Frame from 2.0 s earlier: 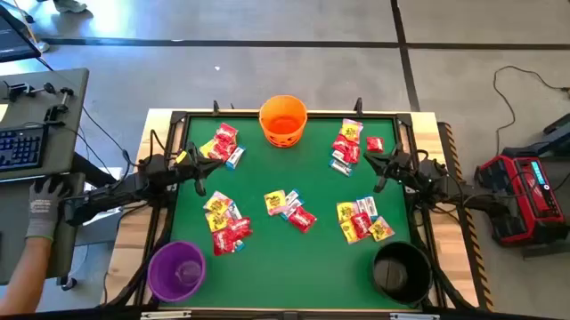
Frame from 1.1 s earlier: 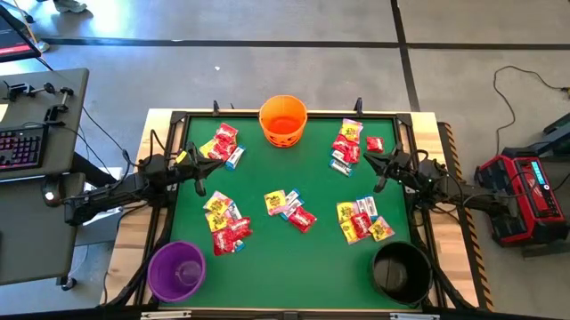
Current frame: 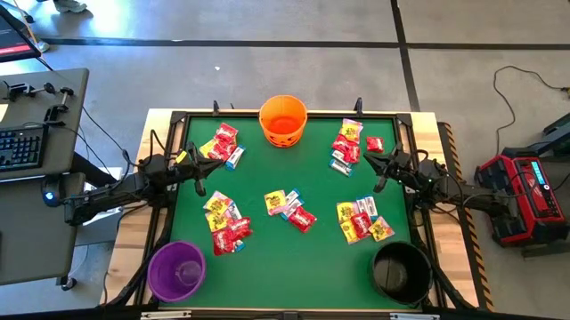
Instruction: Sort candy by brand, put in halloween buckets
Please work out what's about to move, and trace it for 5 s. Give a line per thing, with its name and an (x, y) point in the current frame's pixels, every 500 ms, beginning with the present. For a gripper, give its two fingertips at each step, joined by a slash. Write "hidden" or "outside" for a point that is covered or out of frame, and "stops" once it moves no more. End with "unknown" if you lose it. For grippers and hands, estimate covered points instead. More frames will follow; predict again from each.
robot's right gripper: (363, 155)/(363, 155) (363, 155)/(363, 155) (363, 155)/(363, 155) (363, 157)/(363, 157) (362, 156)/(362, 156) (357, 153)/(357, 153) (343, 153)/(344, 152) (324, 170)/(327, 165) (316, 194)/(317, 189) (305, 209)/(308, 204) (298, 216)/(302, 211)

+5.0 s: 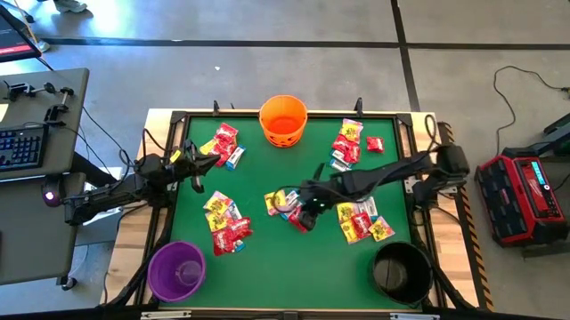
red Skittles packet: (302, 219) (302, 219) (303, 219) (303, 219) (304, 220) (288, 188) (271, 147) (276, 117) (278, 111) (280, 115) (281, 117)
robot's right gripper: (298, 216)/(302, 211) (293, 217)/(299, 208) (297, 218)/(302, 209) (298, 216)/(301, 211) (300, 217)/(300, 216) (284, 184)/(284, 184) (272, 134)/(272, 134) (279, 108)/(279, 108) (280, 107)/(280, 107) (281, 114)/(281, 114) (281, 118)/(281, 118)

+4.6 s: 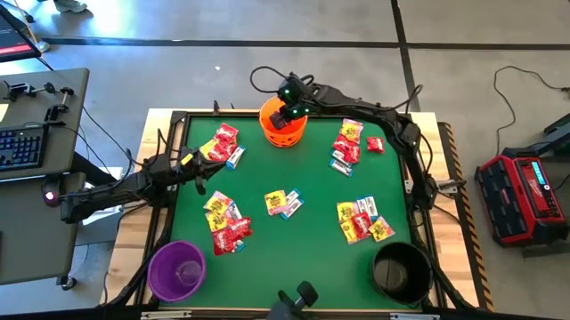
robot's left gripper: (225, 164)/(225, 164) (226, 166)/(226, 166) (227, 165)/(227, 165) (226, 163)/(226, 163) (226, 164)/(226, 164) (227, 165)/(227, 165) (227, 165)/(227, 165) (228, 166)/(228, 166) (227, 163)/(227, 163) (225, 158)/(225, 158) (227, 150)/(227, 150)
robot's right gripper: (281, 116)/(281, 116) (281, 118)/(281, 118) (283, 116)/(283, 116) (287, 114)/(287, 113) (282, 104)/(282, 104) (283, 114)/(283, 114) (283, 121)/(283, 121) (281, 123)/(285, 120) (282, 106)/(282, 105) (267, 108)/(267, 108) (255, 113)/(255, 113)

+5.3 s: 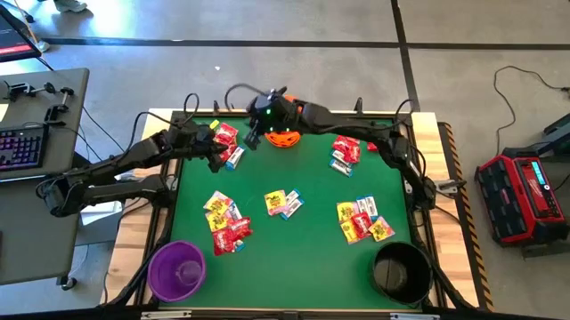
red Skittles packet: (222, 151) (222, 151) (222, 151) (222, 151) (222, 151) (223, 150) (232, 139) (244, 125) (263, 111) (280, 114) (284, 122)
robot's left gripper: (228, 148)/(228, 148) (227, 152)/(227, 152) (224, 157)/(224, 157) (219, 155)/(222, 160) (220, 151)/(225, 159) (220, 154)/(223, 160) (229, 148)/(229, 148) (240, 131)/(240, 131) (268, 114)/(268, 114) (285, 116)/(285, 116) (286, 125)/(286, 125)
robot's right gripper: (246, 124)/(246, 124) (262, 138)/(262, 138) (297, 153)/(297, 153) (298, 156)/(298, 156) (298, 156)/(298, 156) (298, 156)/(298, 156) (298, 155)/(298, 155) (298, 155)/(298, 155) (298, 155)/(298, 155) (299, 152)/(299, 152) (300, 151)/(300, 151)

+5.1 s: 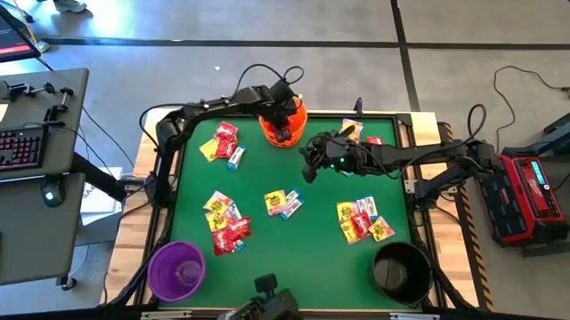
red Skittles packet: hidden hidden hidden hidden (351, 153) hidden hidden hidden (344, 149) (329, 134) (295, 117)
robot's left gripper: (286, 124)/(286, 125) (285, 119)/(287, 125) (285, 105)/(285, 105) (269, 114)/(269, 114) (266, 140)/(266, 140) (268, 149)/(268, 149) (268, 150)/(268, 150) (268, 150)/(268, 150) (268, 150)/(268, 150) (268, 146)/(268, 146) (261, 143)/(261, 143)
robot's right gripper: (300, 150)/(300, 150) (303, 145)/(303, 145) (307, 144)/(307, 144) (319, 172)/(320, 172) (350, 207)/(354, 200) (341, 174)/(349, 171) (346, 153)/(357, 151) (349, 156)/(354, 155) (347, 155)/(347, 154) (329, 134)/(329, 134) (292, 112)/(292, 112)

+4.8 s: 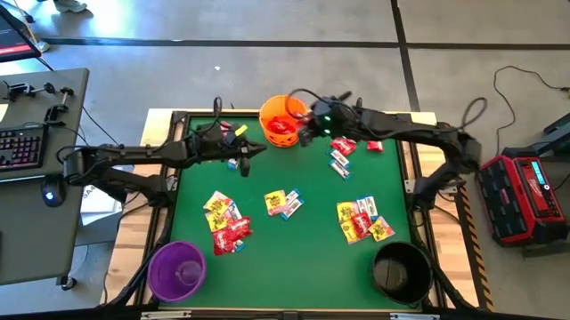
red Skittles packet: (305, 121) (281, 112) (282, 117) (283, 122) (283, 125) (283, 125) (283, 125) hidden hidden hidden (283, 125)
robot's left gripper: (266, 147)/(266, 147) (252, 141)/(252, 141) (249, 140)/(249, 140) (249, 141)/(249, 141) (249, 143)/(249, 143) (250, 148)/(250, 148) (250, 150)/(250, 150) (250, 151)/(250, 151) (250, 153)/(250, 153) (249, 161)/(249, 161) (246, 163)/(246, 163)
robot's right gripper: (304, 122)/(304, 122) (285, 110)/(285, 110) (281, 121)/(282, 121) (279, 123)/(282, 121) (279, 109)/(279, 108) (268, 116)/(268, 116) (259, 115)/(259, 115) (255, 134)/(255, 134) (263, 147)/(263, 147) (293, 151)/(293, 151) (306, 148)/(306, 148)

